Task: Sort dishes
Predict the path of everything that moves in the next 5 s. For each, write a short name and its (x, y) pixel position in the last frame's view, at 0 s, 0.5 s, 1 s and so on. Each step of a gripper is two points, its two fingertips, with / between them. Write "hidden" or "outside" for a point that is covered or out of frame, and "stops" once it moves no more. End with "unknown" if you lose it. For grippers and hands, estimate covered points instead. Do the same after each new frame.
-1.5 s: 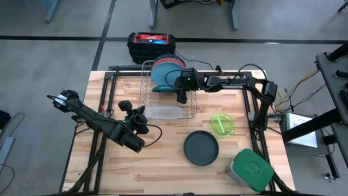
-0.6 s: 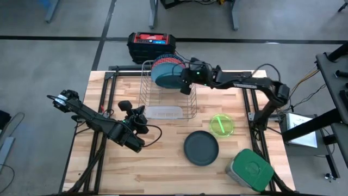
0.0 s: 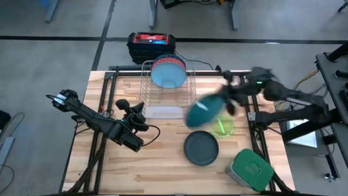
dark teal plate: (205, 110) (196, 95) (188, 80) (180, 69) (175, 72) (170, 76) (168, 78) stops
robot's left gripper: (143, 102)/(143, 102) (144, 102)/(144, 102) (143, 102)/(143, 102) (131, 86)/(131, 86) (125, 82)/(125, 82) (116, 76)/(116, 76) stops
robot's right gripper: (207, 98)/(207, 97) (243, 127)/(242, 127) (200, 95)/(200, 94) (188, 61)/(188, 61) (183, 68)/(184, 67) (179, 72)/(179, 71) (175, 73)/(176, 72) (175, 76)/(177, 73) (174, 76)/(177, 70) (173, 74)/(177, 65) (171, 72)/(176, 62)

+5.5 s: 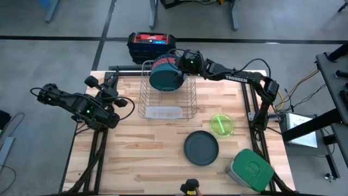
dark teal plate: (166, 79) (165, 81) (170, 81) (171, 81) (171, 81) (170, 79) (169, 80) (167, 81) (167, 82) (168, 88) (168, 89)
robot's right gripper: (170, 71)/(174, 61) (172, 75)/(175, 67) (182, 79)/(184, 73) (179, 76)/(182, 68) (176, 74)/(179, 64) (173, 72)/(173, 69) (170, 71)/(170, 70) (170, 75)/(170, 72) (169, 74)/(171, 65) (173, 81)/(175, 72) (175, 79)/(177, 70)

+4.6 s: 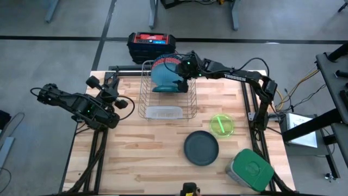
dark gray plate: (201, 148) (201, 148) (201, 148) (201, 148) (201, 148) (202, 147) (203, 146) (197, 144) (190, 117) (181, 97) (175, 90)
robot's left gripper: (119, 79)/(119, 79) (120, 80)/(120, 80) (128, 94)/(128, 94) (146, 119)/(146, 119) (153, 132)/(153, 132) (149, 139)/(149, 139) (148, 140)/(148, 140) (148, 136)/(148, 136) (141, 112)/(141, 112) (130, 98)/(130, 98) (126, 95)/(126, 95)
robot's right gripper: (173, 82)/(175, 73) (178, 79)/(179, 71) (197, 97)/(197, 91) (206, 121)/(207, 114) (204, 132)/(205, 125) (202, 135)/(202, 128) (200, 134)/(200, 131) (198, 132)/(198, 132) (208, 97)/(208, 97) (194, 81)/(194, 81) (188, 83)/(188, 83)

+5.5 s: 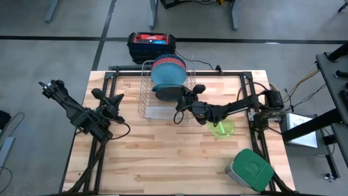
dark gray plate: (171, 93) (167, 95) (167, 98) (169, 100) (168, 102) (172, 115) (167, 133) (167, 133) (167, 133) (168, 133) (169, 136)
robot's left gripper: (124, 94)/(124, 94) (124, 95)/(124, 95) (124, 95)/(124, 95) (124, 95)/(124, 95) (124, 95)/(124, 95) (125, 95)/(125, 95) (125, 102)/(125, 102) (130, 107)/(130, 107) (135, 112)/(135, 112) (139, 116)/(139, 116) (141, 117)/(141, 117)
robot's right gripper: (182, 86)/(182, 86) (176, 86)/(176, 86) (175, 88)/(175, 88) (172, 93)/(174, 90) (170, 96)/(172, 91) (169, 104)/(172, 97) (179, 110)/(181, 103) (183, 140)/(182, 135) (177, 147)/(175, 141) (175, 149)/(174, 146) (174, 150)/(174, 150)

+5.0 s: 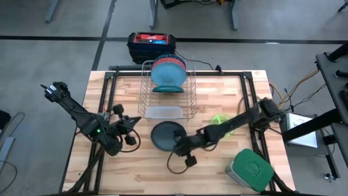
dark gray plate: (169, 136) (174, 159) (181, 152) (181, 152) (180, 152) (180, 153) (179, 152) (177, 150) (176, 148) (169, 144) (156, 122)
robot's left gripper: (141, 117)/(141, 117) (146, 150)/(146, 150) (148, 153)/(148, 153) (158, 141)/(158, 141) (155, 136)/(155, 142) (158, 140)/(157, 152) (161, 143)/(159, 152) (160, 149)/(160, 151) (160, 148)/(160, 149) (158, 147)/(157, 148) (150, 142)/(150, 142)
robot's right gripper: (174, 150)/(174, 150) (194, 167)/(194, 167) (201, 163)/(201, 163) (201, 163)/(201, 163) (201, 163)/(201, 163) (200, 163)/(200, 163) (195, 159)/(195, 159) (194, 158)/(194, 157) (193, 157)/(189, 152) (196, 157)/(189, 147) (190, 140)/(189, 132)

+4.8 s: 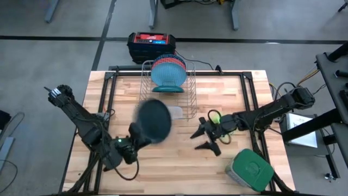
dark gray plate: (153, 121) (160, 124) (156, 120) (157, 118) (160, 114) (164, 107) (168, 97) stops
robot's left gripper: (151, 142)/(151, 143) (154, 139)/(154, 139) (151, 135)/(151, 135) (154, 134)/(154, 134) (153, 134)/(153, 135) (147, 127)/(148, 131) (133, 115)/(135, 119) (130, 108)/(132, 113) stops
robot's right gripper: (194, 148)/(190, 138) (188, 134)/(187, 127) (186, 126)/(186, 117) (172, 120)/(174, 111) (164, 119)/(164, 117) (174, 103)/(174, 102) (179, 91)/(179, 90) (178, 94)/(178, 93) stops

